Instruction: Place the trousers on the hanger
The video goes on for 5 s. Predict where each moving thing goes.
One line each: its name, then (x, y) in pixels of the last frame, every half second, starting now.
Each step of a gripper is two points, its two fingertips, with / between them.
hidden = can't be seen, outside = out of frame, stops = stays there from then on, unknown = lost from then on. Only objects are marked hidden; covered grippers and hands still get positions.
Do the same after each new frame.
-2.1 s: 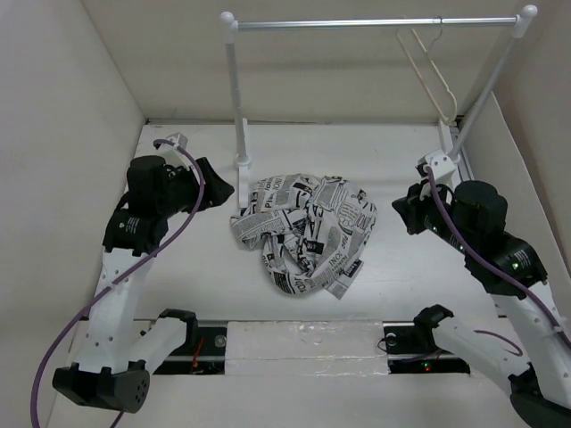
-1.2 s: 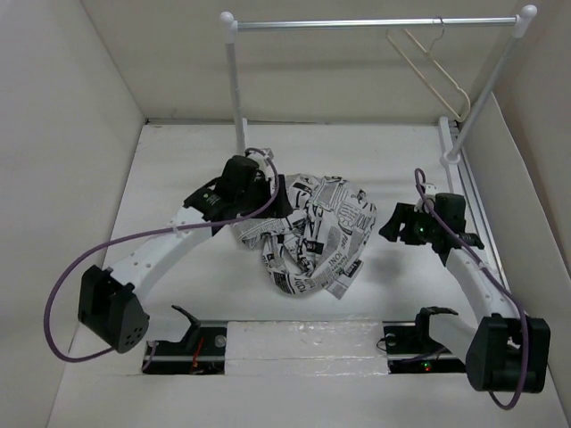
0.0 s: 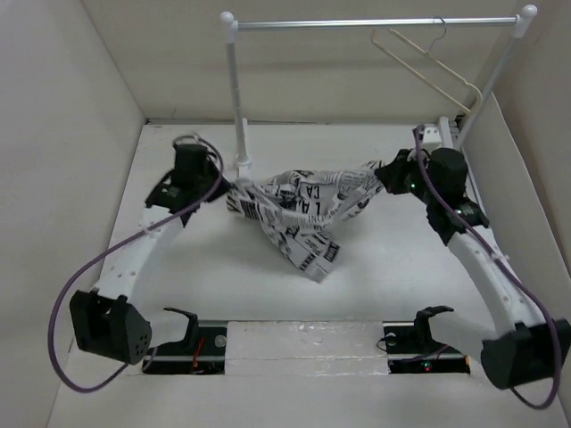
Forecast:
newspaper-print trousers: (304, 210) (294, 224) (300, 267) (302, 272) (301, 272) (299, 269) (289, 258) (284, 252) (285, 231) (305, 243) (303, 243)
robot's left gripper: (228, 186)/(231, 185) (181, 172)/(184, 170) (178, 178)/(193, 170) (252, 193)/(274, 185) (269, 196)/(285, 187) (276, 184)/(277, 183) (271, 175)/(273, 174) (252, 180)/(254, 179) (222, 149)/(242, 139) (234, 210)/(254, 201) (258, 220)/(275, 218)
robot's right gripper: (379, 170)/(379, 170) (365, 258)/(365, 258) (373, 251)/(373, 251) (378, 234)/(394, 233) (376, 233)/(390, 234) (384, 228)/(387, 228) (362, 226)/(378, 226) (352, 220)/(352, 220) (397, 201)/(397, 201) (420, 207)/(420, 207) (414, 215)/(414, 215)

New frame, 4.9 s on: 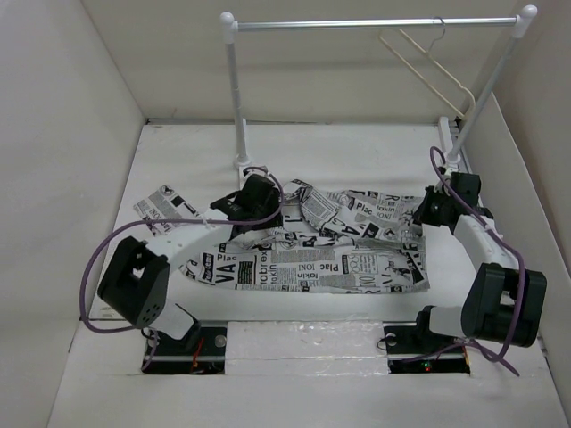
newspaper-print trousers: (303, 243) (301, 243) (301, 232) (326, 239) (325, 237) (324, 235) (323, 236) (326, 239) (327, 233) stops
robot's left gripper: (263, 222)/(279, 220) (251, 207)/(254, 207) (195, 161)/(200, 159) (207, 205)/(235, 198) (210, 213)/(218, 205) (205, 218)/(214, 212) (173, 174)/(176, 173) (150, 174)/(152, 172) (155, 195)/(169, 184) (166, 197)/(179, 185) (200, 225)/(203, 223)
robot's right gripper: (414, 215)/(414, 215) (412, 214)/(412, 214) (411, 212)/(411, 212) (445, 209)/(445, 209) (428, 206)/(428, 206) (424, 209)/(424, 209) (430, 211)/(430, 211) (441, 210)/(441, 210) (450, 202)/(452, 203) (407, 204)/(407, 204) (314, 268)/(317, 265)

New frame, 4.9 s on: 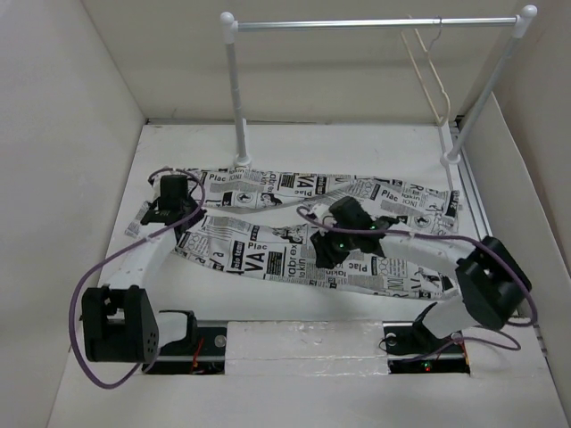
robot's left gripper: (197, 215)/(199, 213) (189, 246)/(191, 243) (178, 213)/(186, 204) (198, 210)/(211, 198) (190, 206)/(201, 196) (189, 207)/(201, 197) (172, 210)/(183, 198) (163, 212)/(174, 200) (150, 221)/(160, 205) (167, 239)/(178, 225) (147, 226)/(157, 211)
robot's right gripper: (318, 263)/(323, 258) (317, 279)/(317, 279) (327, 259)/(327, 259) (303, 273)/(309, 266) (308, 228)/(317, 220) (323, 212)/(331, 206) (332, 220)/(332, 220) (337, 230)/(337, 230) (326, 228)/(326, 228) (342, 267)/(342, 267) (334, 258)/(338, 254)

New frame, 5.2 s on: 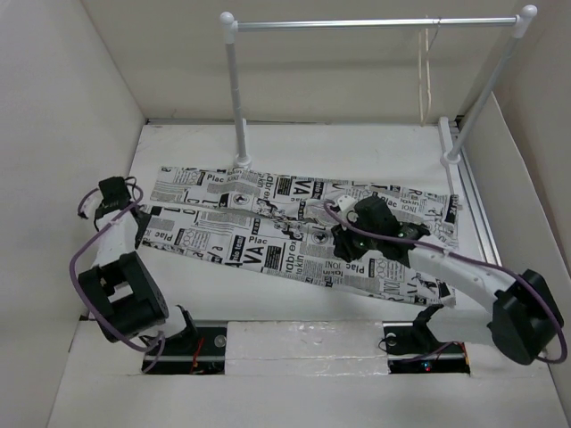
newspaper-print trousers: (318, 233) (318, 233) (318, 233) (318, 232) (319, 230) (318, 219) (318, 219) (317, 216) (311, 197) (309, 189) (316, 187)
robot's left gripper: (137, 241)/(144, 228) (136, 251)/(140, 241) (135, 242)/(139, 231) (140, 227)/(141, 225) (146, 218)/(147, 216) (169, 211)/(170, 209) (153, 202)/(155, 199) (138, 206)/(139, 204) (136, 198)/(138, 196) (139, 163)/(143, 159) (135, 193)/(149, 176)
robot's right gripper: (334, 253)/(340, 249) (344, 261)/(350, 256) (348, 266)/(354, 261) (373, 255)/(383, 254) (413, 241)/(421, 244) (444, 234)/(454, 240) (451, 261)/(463, 273) (467, 245)/(467, 245) (472, 198)/(472, 198) (446, 157)/(453, 163) (447, 167)/(447, 167)

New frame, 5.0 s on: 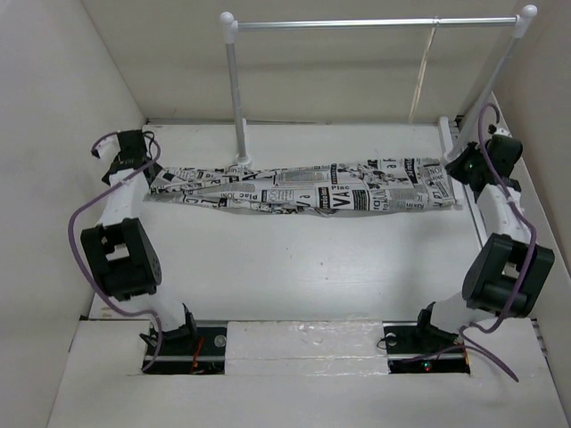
newspaper-print trousers: (317, 187) (317, 187) (318, 187) (326, 199) (335, 216) (334, 216) (333, 215) (332, 216) (333, 220) stops
robot's left gripper: (135, 194)/(150, 176) (176, 219)/(188, 203) (187, 201)/(188, 199) (166, 217)/(168, 215) (166, 235)/(173, 226) (178, 218)/(186, 207) (180, 207)/(182, 203) (162, 223)/(163, 221) (142, 235)/(144, 232) (167, 228)/(174, 214) (173, 219)/(176, 208)
robot's right gripper: (447, 167)/(447, 167) (423, 208)/(435, 218) (422, 201)/(422, 201) (451, 231)/(451, 231) (458, 248)/(458, 248) (453, 248)/(453, 248) (451, 246)/(451, 246) (453, 242)/(453, 242) (462, 240)/(462, 241) (441, 214)/(452, 220) (398, 226)/(408, 227)

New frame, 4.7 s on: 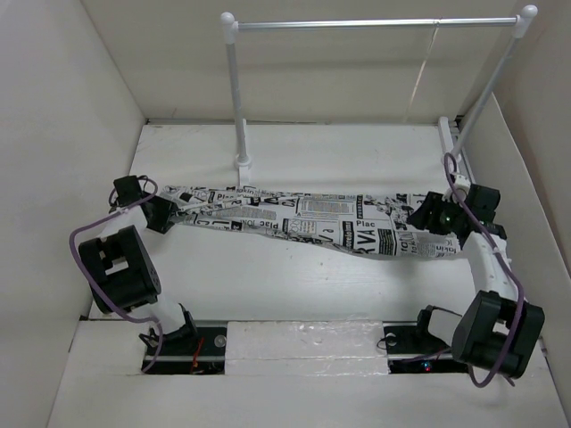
newspaper-print trousers: (334, 220) (334, 220) (334, 220) (334, 220) (331, 221) (326, 222) (319, 221) stops
robot's left gripper: (172, 222)/(177, 210) (170, 208)/(171, 204) (166, 213)/(170, 203) (169, 219)/(171, 209) (164, 207)/(164, 205) (147, 202)/(148, 200) (154, 189)/(156, 186) (158, 177)/(163, 166) (147, 199)/(152, 189) (141, 190)/(147, 183) (143, 193)/(145, 191)
robot's right gripper: (408, 218)/(419, 221) (381, 239)/(390, 238) (371, 243)/(380, 241) (364, 243)/(374, 241) (363, 240)/(372, 237) (363, 240)/(372, 237) (358, 235)/(367, 230) (340, 247)/(349, 241) (336, 250)/(336, 250) (331, 258)/(331, 258) (329, 259)/(330, 258)

